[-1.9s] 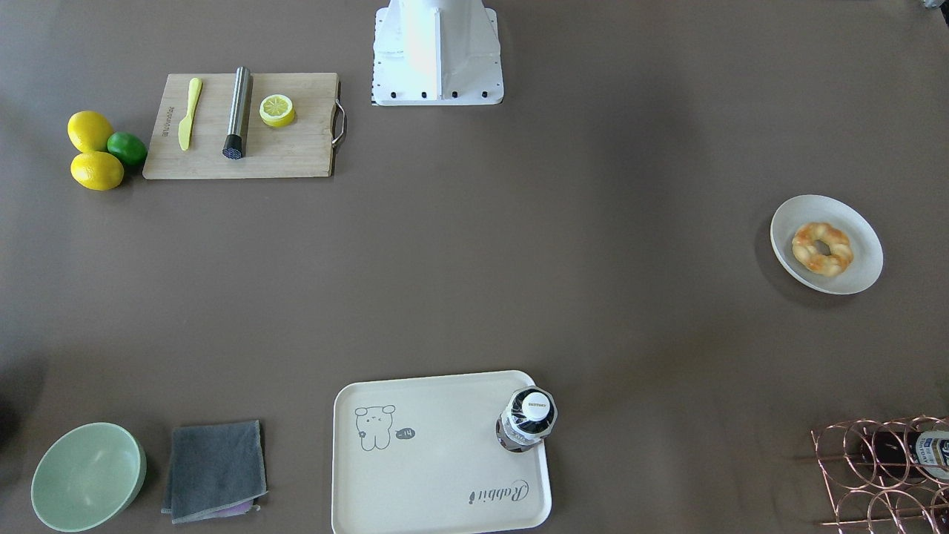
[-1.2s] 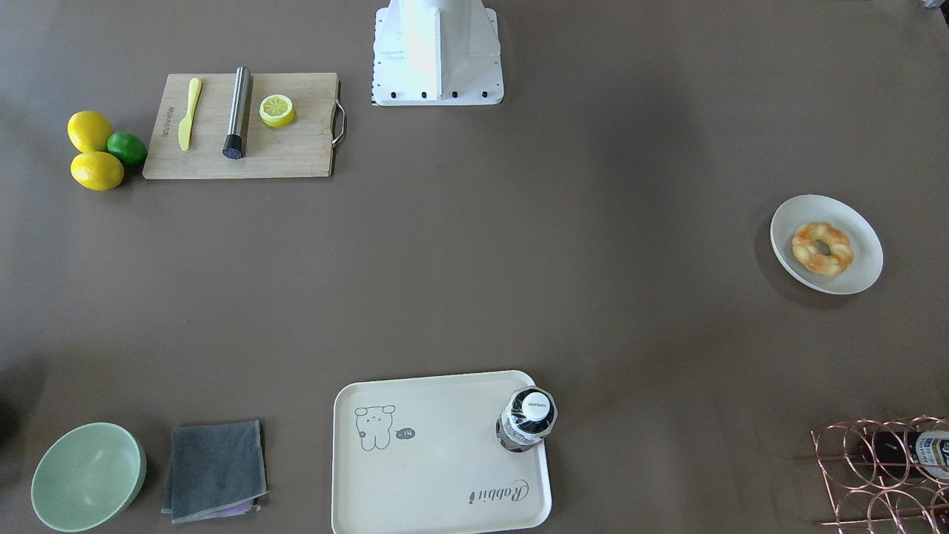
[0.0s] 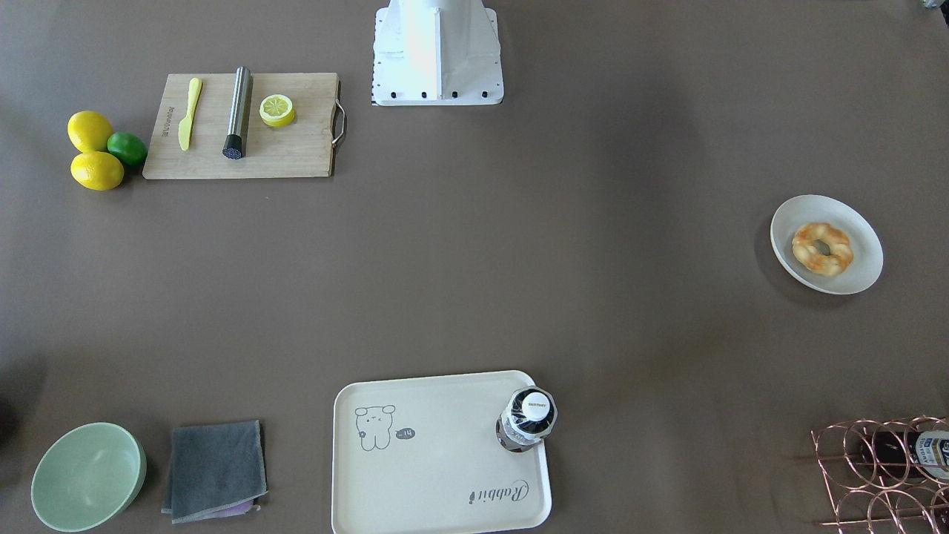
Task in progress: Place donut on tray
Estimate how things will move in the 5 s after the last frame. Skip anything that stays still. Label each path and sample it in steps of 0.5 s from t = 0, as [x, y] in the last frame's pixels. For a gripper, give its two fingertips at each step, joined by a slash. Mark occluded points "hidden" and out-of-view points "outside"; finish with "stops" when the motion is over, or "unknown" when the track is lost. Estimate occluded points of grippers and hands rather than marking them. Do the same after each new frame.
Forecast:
white shallow plate: [826, 245] [826, 245] [826, 245] [826, 245] [826, 245] [826, 245] [826, 245] [826, 245] [826, 247] [826, 250] [808, 256]
golden twisted donut: [821, 249] [821, 249] [821, 249] [821, 249] [821, 249] [821, 249] [821, 249] [821, 249] [821, 252] [821, 254] [804, 260]
robot's left gripper: outside outside outside outside outside/[904, 209] [924, 239]/[876, 234] [906, 250]/[860, 245] [900, 250]/[861, 247] [895, 249]/[864, 247] [887, 249]/[869, 248] [861, 256]/[860, 256]

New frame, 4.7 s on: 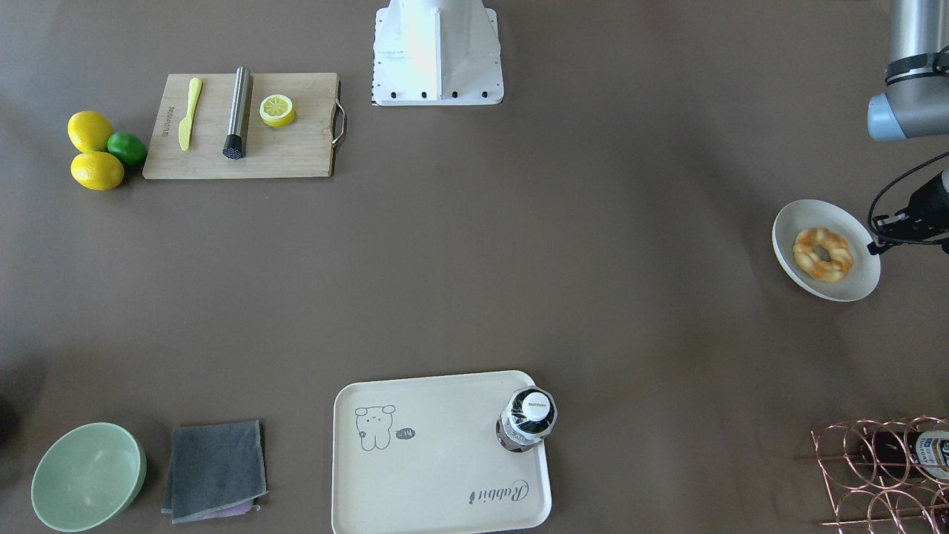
white shallow plate: [826, 251] [794, 259] [755, 267] [662, 265] [570, 262] [490, 254] [441, 242] [422, 237] [403, 232] [394, 228] [391, 225]
golden twisted donut: [821, 255] [791, 264] [753, 271] [663, 270] [573, 268] [495, 260] [447, 248] [429, 243] [410, 238] [402, 235] [400, 232]
robot's left gripper: [874, 251]/[871, 251] [848, 256]/[847, 256] [813, 259]/[812, 259] [706, 267]/[705, 267] [634, 255]/[633, 255] [546, 230]/[544, 230] [499, 217]/[498, 217] [467, 207]/[466, 207] [460, 204]/[459, 204] stops
robot's right gripper: outside outside outside outside outside [42, 214]/outside [197, 218]/[143, 220] [313, 202]/[262, 201] [341, 196]/[297, 195] [334, 201]/[314, 200] [341, 200]/[318, 198]

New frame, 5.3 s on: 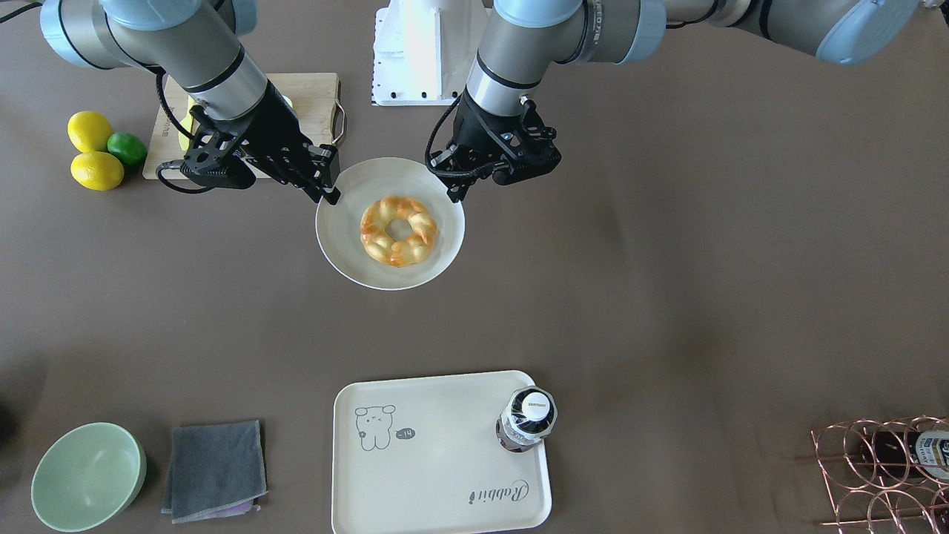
white shallow plate: [390, 224] [394, 237] [398, 249] [402, 281] [405, 358] [409, 434] [418, 450] [428, 458] stops
golden twisted donut: [399, 231] [403, 243] [408, 256] [412, 288] [415, 366] [418, 445] [426, 461] [434, 469] stops
robot's left gripper: [456, 198]/[455, 198] [455, 195]/[453, 196] [477, 194]/[455, 200] [534, 181]/[485, 196] [540, 176]/[491, 189] [541, 172]/[492, 185] [561, 169]/[511, 180] [623, 187]/[571, 195] [702, 193]/[646, 196] [793, 198]/[733, 194] [902, 195]/[838, 184]
robot's right gripper: [337, 200]/[324, 199] [334, 197]/[332, 197] [336, 204]/[334, 204] [349, 253]/[347, 253] [361, 335]/[359, 333] [367, 383]/[366, 382] [380, 409]/[378, 407] [395, 402]/[394, 400] [393, 419]/[372, 394] [291, 406]/[251, 373] [95, 363]/[45, 349]

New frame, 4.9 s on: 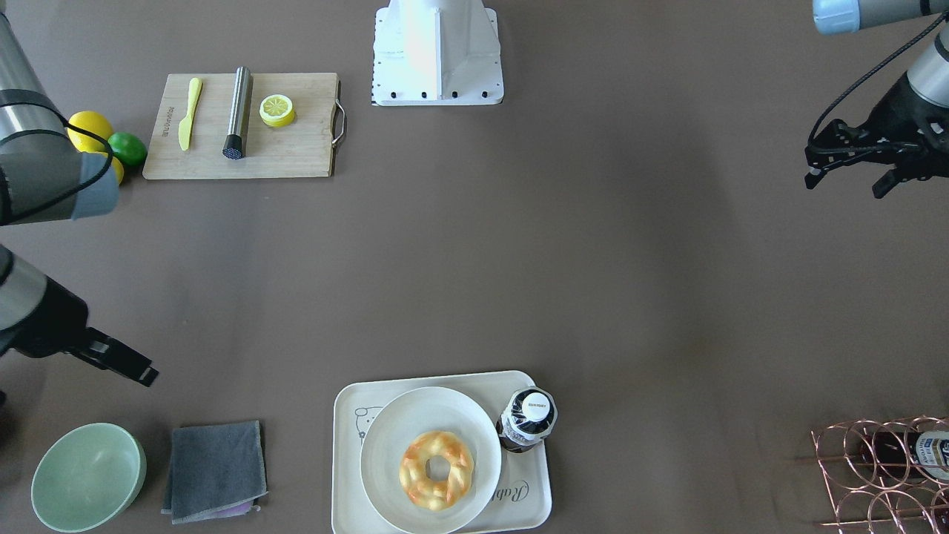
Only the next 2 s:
robot's left gripper: [869, 195]/[806, 186] outside/[898, 179] outside stops
robot's right gripper: [158, 380]/[111, 360] outside outside outside outside

